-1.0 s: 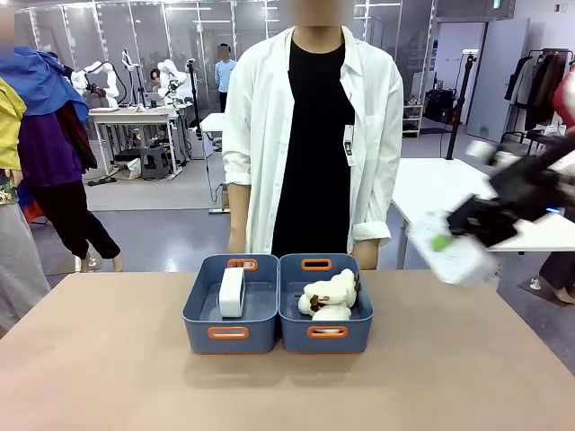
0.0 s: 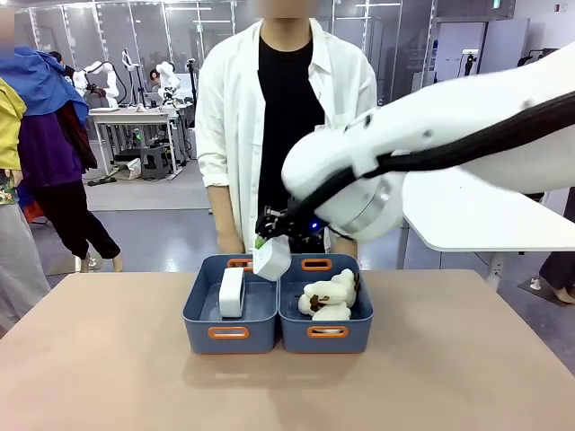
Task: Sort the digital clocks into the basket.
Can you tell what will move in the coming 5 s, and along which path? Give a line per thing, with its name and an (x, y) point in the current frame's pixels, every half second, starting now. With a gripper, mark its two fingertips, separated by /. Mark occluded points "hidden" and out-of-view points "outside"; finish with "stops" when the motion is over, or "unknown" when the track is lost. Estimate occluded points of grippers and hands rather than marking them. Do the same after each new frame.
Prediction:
white digital clock: (271, 257) (271, 280) (261, 291) (254, 299) stops
black gripper with green fingertips: (257, 245)/(279, 252) (260, 270)/(282, 277) (247, 284)/(270, 290) (239, 275)/(278, 286) (239, 271)/(277, 282) (239, 272)/(277, 283) (239, 273)/(278, 284) (246, 258)/(284, 276) (258, 234)/(293, 261) (268, 215)/(300, 249) (307, 213)/(332, 250)

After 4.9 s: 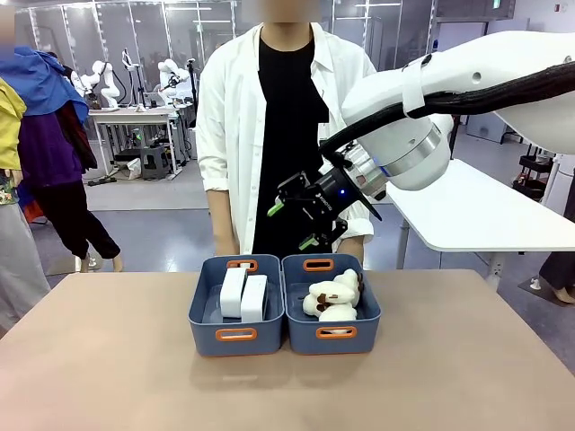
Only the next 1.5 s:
black gripper with green fingertips: (268, 215)/(300, 249) (464, 207)/(461, 256) (505, 230)/(507, 278) (545, 253)/(552, 301)

